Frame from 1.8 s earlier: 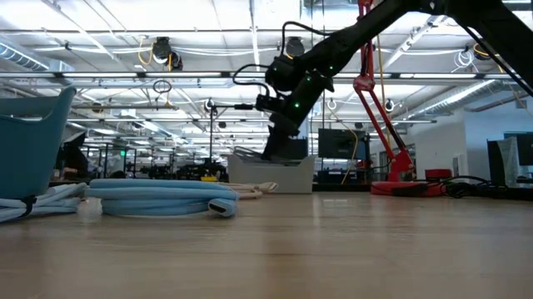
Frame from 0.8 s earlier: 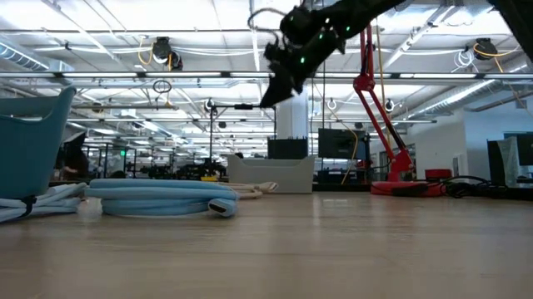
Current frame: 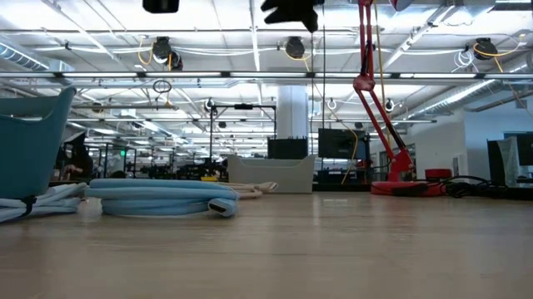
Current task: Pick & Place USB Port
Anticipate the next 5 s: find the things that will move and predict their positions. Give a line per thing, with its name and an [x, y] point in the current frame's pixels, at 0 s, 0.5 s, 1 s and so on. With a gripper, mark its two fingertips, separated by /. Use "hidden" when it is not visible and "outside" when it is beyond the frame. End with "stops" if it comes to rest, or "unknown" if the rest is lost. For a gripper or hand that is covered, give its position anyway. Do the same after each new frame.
light blue coiled cable: [161, 198] [161, 198] [161, 198] [161, 198] [161, 198] [158, 197] [164, 198] [209, 172] [204, 70] [130, 5] [33, 35]
robot's left gripper: outside [181, 38]/[184, 16] [171, 51]/[166, 34] [180, 114]/[171, 104] [227, 135]/[217, 131] [213, 178]/[198, 178] [211, 202]/[196, 203] [214, 199]/[214, 199] [231, 85]/[233, 83] [95, 27]/[100, 25] outside
robot's right gripper: [260, 6]/[263, 18] outside outside/[269, 21] [345, 61]/[347, 79] [443, 55]/[444, 73] [498, 32]/[493, 56] [482, 22]/[477, 46] [479, 17]/[474, 42] [471, 11]/[465, 36] [468, 10]/[461, 36] outside/[453, 25]

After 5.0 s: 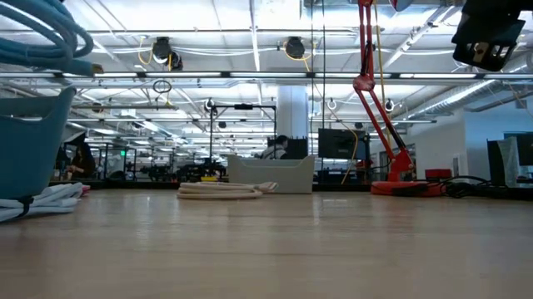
light blue coiled cable: [33, 35] [3, 108] hidden hidden hidden hidden hidden hidden hidden hidden hidden
pink bundled cable: [77, 191] [77, 191] [77, 191] [77, 191] [77, 191] [77, 191] [77, 191] [77, 191] [77, 191] [86, 184] [131, 148]
robot's left gripper: outside outside outside outside [28, 32]/[42, 27] [65, 58]/[81, 55] [78, 82]/[95, 82] [52, 131]/[76, 132] [50, 162]/[75, 161] [44, 182]/[71, 181] [50, 200]/[75, 197]
robot's right gripper: outside/[453, 25] outside/[449, 14] outside/[449, 13] outside/[449, 13] outside/[432, 22] outside/[420, 15] outside/[416, 8] outside/[414, 4] stops

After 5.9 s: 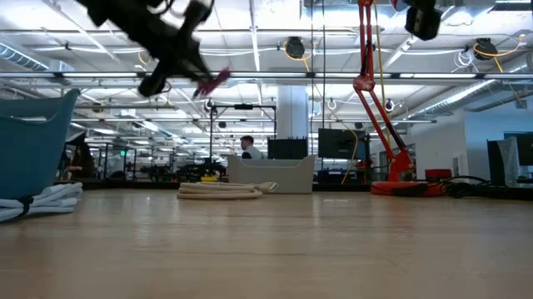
pink bundled cable: [212, 83] hidden hidden hidden hidden hidden hidden [259, 26] [271, 73] [267, 103] [270, 131]
robot's left gripper: [212, 91]/[213, 89] [234, 0]/outside outside outside outside outside outside outside outside outside outside
robot's right gripper: outside outside outside outside outside outside outside [252, 26]/[252, 30] [278, 68]/[279, 70] [264, 96]/[265, 98] [268, 134]/[269, 134]

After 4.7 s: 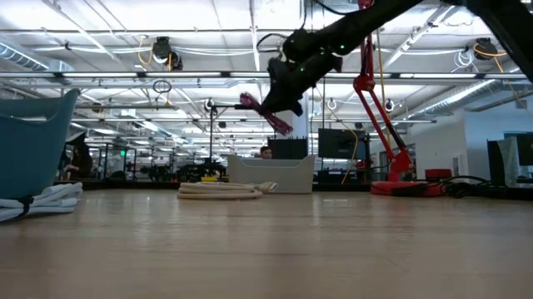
pink bundled cable: [266, 115] [272, 141] [270, 148] hidden hidden hidden hidden hidden hidden hidden hidden
robot's left gripper: outside outside outside outside outside outside outside [197, 58]/[196, 43] [198, 135]/[194, 128] [218, 141]/[211, 139] [200, 179]/[191, 178]
robot's right gripper: [261, 110]/[262, 111] [270, 138]/[271, 138] [267, 146]/[267, 146] [271, 148]/[271, 148] [275, 158]/[276, 157] [262, 77]/[267, 81] outside outside outside outside outside

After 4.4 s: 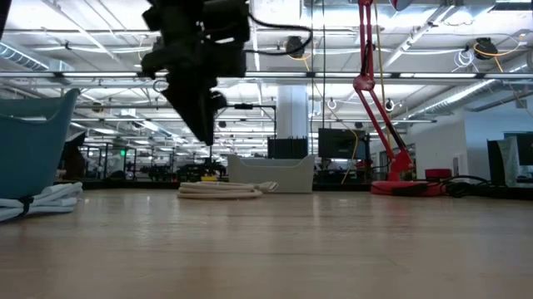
beige coiled cable: [224, 190] [224, 190] [225, 190] [222, 190] [217, 184] [206, 143] [165, 53] [73, 15] hidden hidden hidden
robot's left gripper: [207, 144]/[201, 140] [202, 176]/[192, 175] [216, 179]/[207, 179] [198, 196]/[190, 197] [204, 199]/[203, 199] [200, 141]/[200, 140] [186, 15]/[186, 14] outside outside outside outside

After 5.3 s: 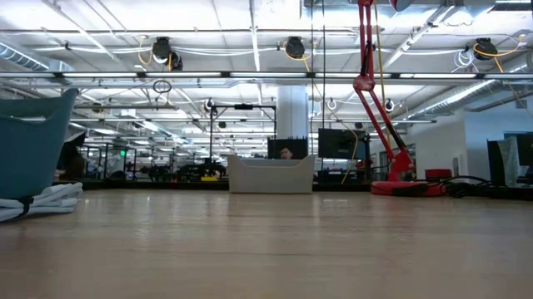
robot's left gripper: outside outside outside outside [22, 62]/[26, 40] [36, 56]/outside outside outside [1, 136]/[1, 136] outside outside

